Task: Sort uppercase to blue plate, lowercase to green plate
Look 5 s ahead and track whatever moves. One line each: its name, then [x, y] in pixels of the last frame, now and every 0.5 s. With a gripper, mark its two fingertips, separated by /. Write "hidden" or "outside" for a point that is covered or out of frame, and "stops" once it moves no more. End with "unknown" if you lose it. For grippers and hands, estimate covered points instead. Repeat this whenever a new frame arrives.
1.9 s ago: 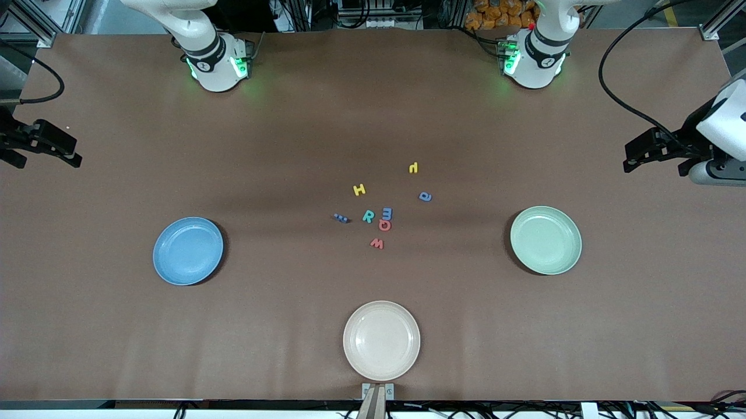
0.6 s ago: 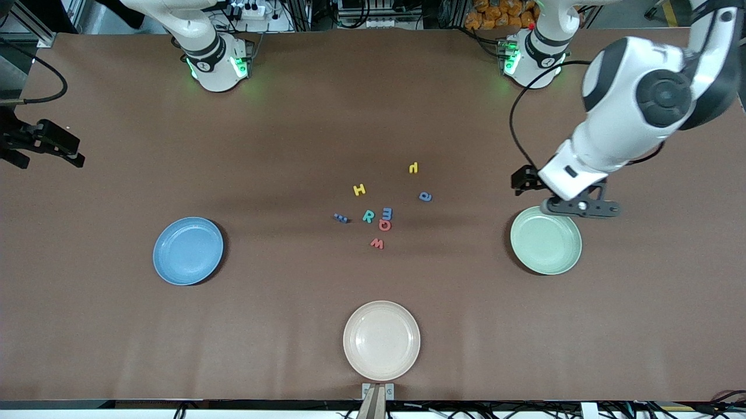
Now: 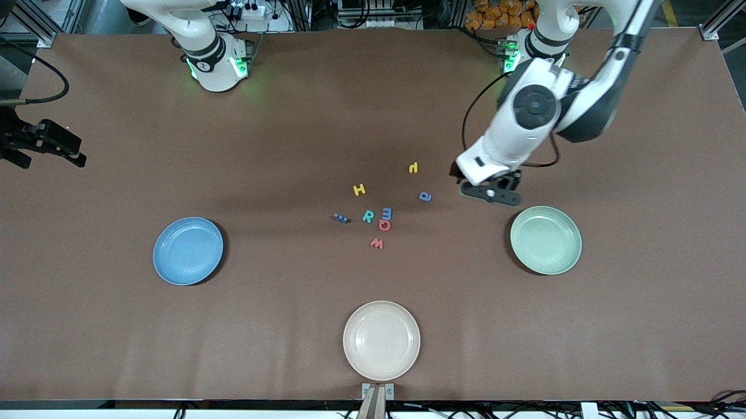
robot's left gripper: [457, 182]/[492, 190] [428, 182]/[459, 191] [416, 186]/[445, 196] [417, 188]/[444, 196] [413, 193]/[437, 199] [414, 194]/[437, 200] [416, 195]/[435, 200] [418, 197]/[432, 201] [420, 201]/[431, 204] [458, 219]/[471, 221] [533, 237]/[546, 241]
robot's right gripper: [34, 165]/[85, 163] [46, 167]/[95, 164] [46, 162]/[95, 160] [27, 159]/[76, 160] [21, 159]/[70, 161] [61, 184]/[104, 184] [93, 211]/[131, 212] [131, 232]/[167, 231] [154, 234]/[188, 233] [192, 241]/[225, 238] [254, 235]/[287, 223]

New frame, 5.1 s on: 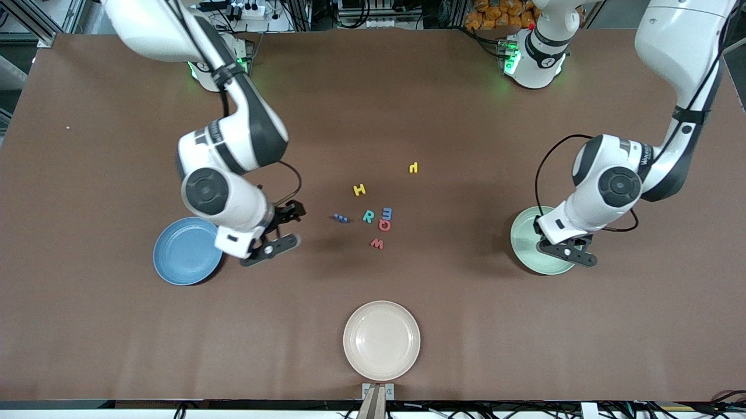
robot's left gripper: [543, 238]/[556, 242] [544, 241]/[560, 246] [547, 248]/[581, 257] [567, 244]/[605, 252] [547, 226]/[586, 235] [486, 201]/[525, 204] [437, 175]/[473, 176] [420, 165]/[453, 167] [410, 156]/[440, 159] [405, 159]/[434, 161] [401, 166]/[429, 166]
robot's right gripper: [265, 232]/[297, 217] [323, 213]/[350, 192] [328, 223]/[352, 202] [329, 230]/[350, 208] [328, 228]/[347, 206] [330, 230]/[349, 208] [331, 230]/[349, 208] [338, 224]/[344, 216] [339, 220]/[341, 218] [319, 223]/[321, 221] [254, 240]/[258, 239]

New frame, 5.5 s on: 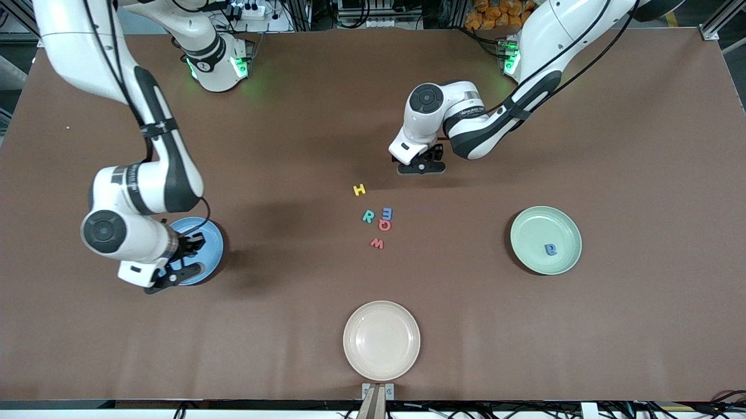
yellow lowercase letter h: hidden hidden hidden hidden hidden [421, 192] [454, 217] hidden hidden [537, 257] hidden
robot's left gripper: [402, 164]/[427, 163] [404, 162]/[425, 162] [406, 166]/[426, 166] [406, 168]/[422, 167] [409, 169]/[417, 169] [415, 191]/[423, 190] [448, 218]/[457, 218] [516, 243]/[526, 244] [549, 249]/[559, 251] [543, 254]/[571, 259] [529, 252]/[565, 259]
robot's right gripper: [191, 253]/[195, 251] [166, 250]/[176, 246] [161, 258]/[192, 245] [177, 264]/[208, 251] [184, 263]/[216, 251] [202, 262]/[235, 253] [230, 256]/[264, 250] [275, 257]/[308, 256] [325, 251]/[356, 250] [353, 244]/[384, 242] [363, 234]/[393, 230]

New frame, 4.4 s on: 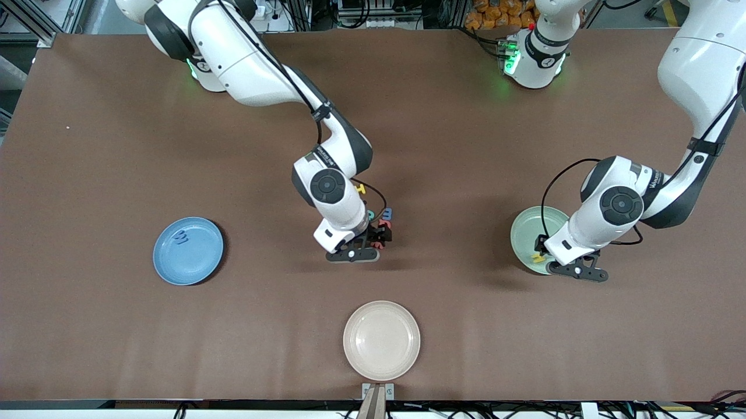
robot's left gripper: [544, 254]/[569, 258] [532, 252]/[568, 259] [518, 249]/[554, 257] [498, 244]/[534, 251] [480, 240]/[516, 245] [457, 231]/[493, 235] [467, 238]/[503, 241] [471, 241]/[507, 243] [470, 241]/[507, 243] [457, 235]/[493, 239] [416, 219]/[449, 227]
robot's right gripper: [351, 245]/[382, 244] [362, 235]/[392, 231] [366, 229]/[395, 225] [368, 227]/[397, 222] [367, 228]/[395, 223] [366, 230]/[395, 224] [368, 229]/[395, 223] [378, 230]/[390, 227] [374, 235]/[385, 233] [322, 257]/[335, 254] [256, 270]/[270, 265]

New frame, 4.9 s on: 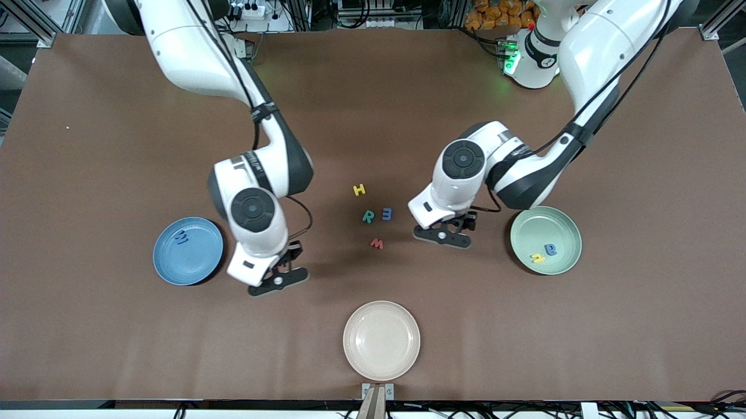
robot's left gripper: [424, 221]/[457, 229] [394, 212]/[424, 222] [385, 208]/[413, 218] [384, 209]/[413, 218] [383, 210]/[412, 217] [377, 209]/[406, 213] stops
robot's right gripper: [267, 268]/[281, 264] [211, 273]/[224, 267] [179, 265]/[191, 258] [186, 255]/[197, 249] [182, 256]/[207, 243] [174, 268]/[204, 253] [160, 274]/[192, 259] stops

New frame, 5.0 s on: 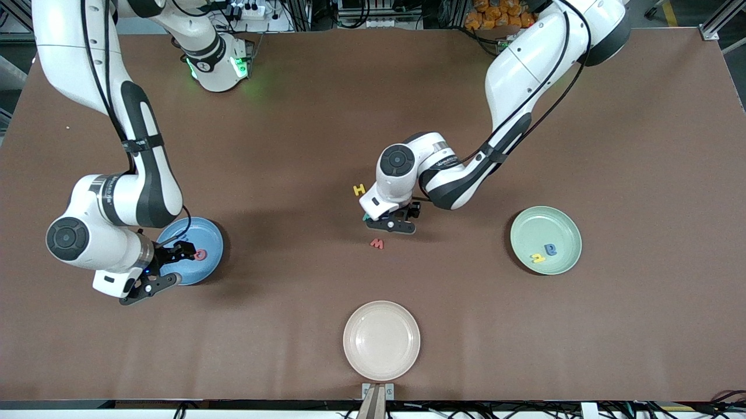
robot's left gripper: [380, 214]/[405, 217] [379, 214]/[403, 217] [380, 215]/[402, 218] [381, 215]/[401, 218] [382, 215]/[399, 217] [386, 217]/[395, 218] [391, 224]/[399, 225] [422, 239]/[432, 239] [474, 247]/[484, 247] [526, 249]/[536, 249] [533, 240]/[543, 240]
robot's right gripper: [159, 272]/[191, 257] [158, 272]/[190, 257] [158, 271]/[190, 257] [158, 271]/[190, 257] [156, 271]/[188, 257] [156, 271]/[188, 257] [156, 271]/[188, 257] [158, 271]/[190, 257] [195, 266]/[228, 255] [269, 240]/[302, 235] [306, 218]/[338, 218]

